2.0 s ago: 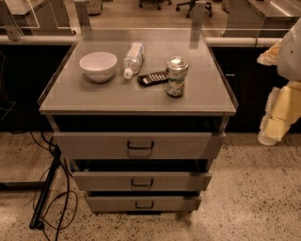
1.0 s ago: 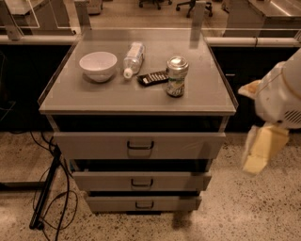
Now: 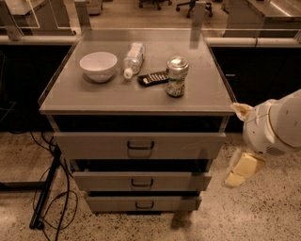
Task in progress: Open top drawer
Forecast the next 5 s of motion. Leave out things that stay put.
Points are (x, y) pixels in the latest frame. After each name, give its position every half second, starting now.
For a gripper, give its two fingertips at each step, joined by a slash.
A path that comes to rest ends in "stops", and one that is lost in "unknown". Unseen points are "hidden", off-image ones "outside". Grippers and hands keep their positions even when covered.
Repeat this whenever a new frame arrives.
white gripper with yellow fingers: (231, 105)/(227, 185) (226, 108)/(222, 186) (217, 114)/(210, 187) (210, 118)/(202, 187) (202, 118)/(194, 185) (192, 120)/(186, 184) (180, 127)/(176, 188) (171, 126)/(167, 184) (160, 121)/(158, 176) (161, 124)/(158, 172) (160, 129)/(156, 158)

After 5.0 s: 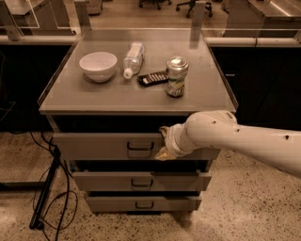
gray drawer with metal handle: (140, 145) (139, 148) (139, 149) (139, 151) (139, 153) (139, 153) (139, 153) (139, 156) (138, 160) (138, 163) (138, 164)
white gripper with yellow fingers: (160, 129)/(156, 158) (158, 136)/(156, 152) (158, 137)/(157, 153) (158, 141)/(156, 157) (158, 143)/(156, 158) (158, 142)/(157, 165) (158, 141)/(157, 165) (159, 149)/(159, 169) (161, 156)/(161, 173) (163, 162)/(162, 177) (163, 164)/(162, 179)

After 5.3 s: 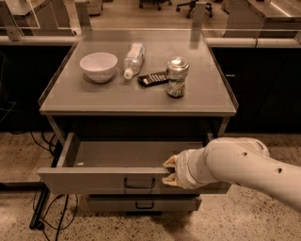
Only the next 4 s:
gray drawer with metal handle: (138, 165) (138, 165) (138, 165) (137, 168) (137, 172) (137, 175) stops
white gripper with yellow fingers: (163, 165)/(162, 180) (166, 152)/(166, 196) (166, 157)/(166, 191) (166, 170)/(166, 185) (167, 178)/(168, 193) (169, 184)/(170, 199) (170, 186)/(170, 201) (171, 180)/(172, 209) (176, 161)/(177, 231)

